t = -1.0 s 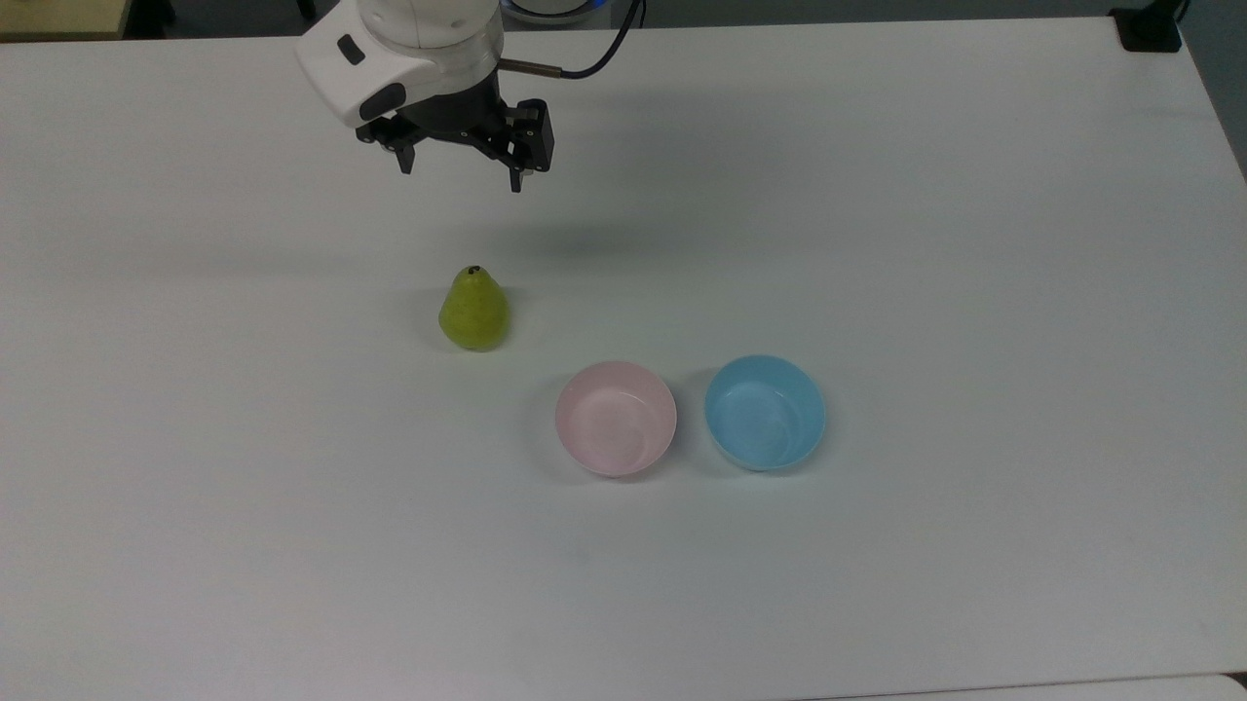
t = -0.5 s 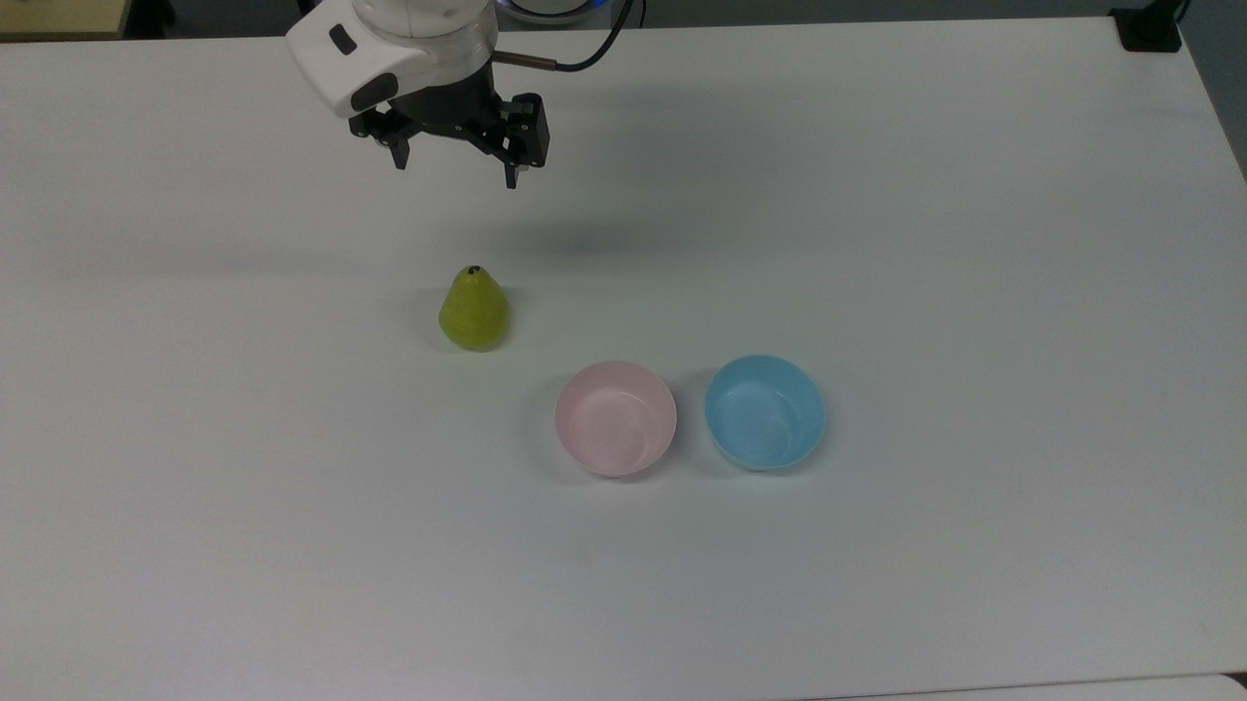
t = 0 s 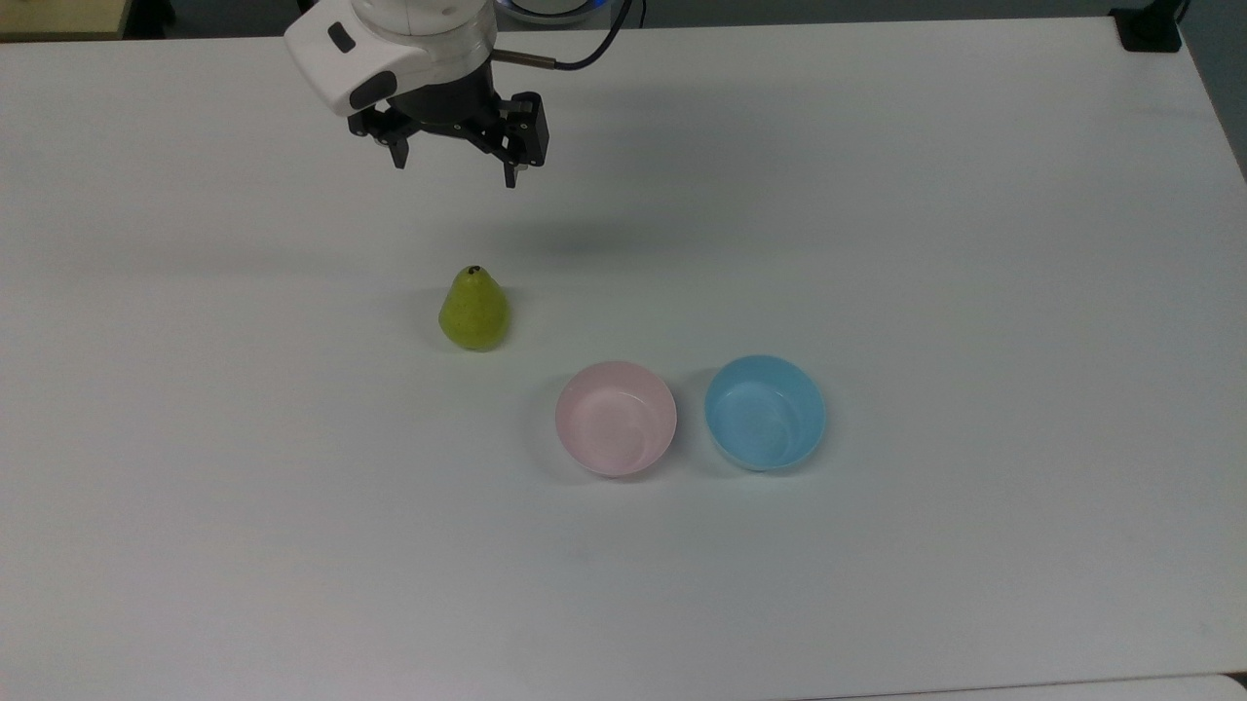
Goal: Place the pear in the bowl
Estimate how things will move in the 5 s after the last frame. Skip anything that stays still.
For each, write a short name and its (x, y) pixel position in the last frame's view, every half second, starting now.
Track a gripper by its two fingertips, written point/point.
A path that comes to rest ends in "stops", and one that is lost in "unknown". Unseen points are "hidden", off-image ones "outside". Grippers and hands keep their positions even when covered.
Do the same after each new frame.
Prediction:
green pear: (473, 310) (473, 310) (473, 310) (473, 310) (473, 310) (471, 307) (466, 302) (490, 313) (544, 352) (607, 395) (628, 425)
black two-finger gripper: (399, 167)/(511, 187) (394, 167)/(505, 187) (400, 178)/(508, 194) (410, 216)/(513, 228) (422, 272)/(515, 280) (429, 300)/(514, 309) (430, 296)/(507, 307) (453, 306)/(531, 321) (507, 347)/(586, 363) (572, 392)/(647, 405) (583, 405)/(672, 420)

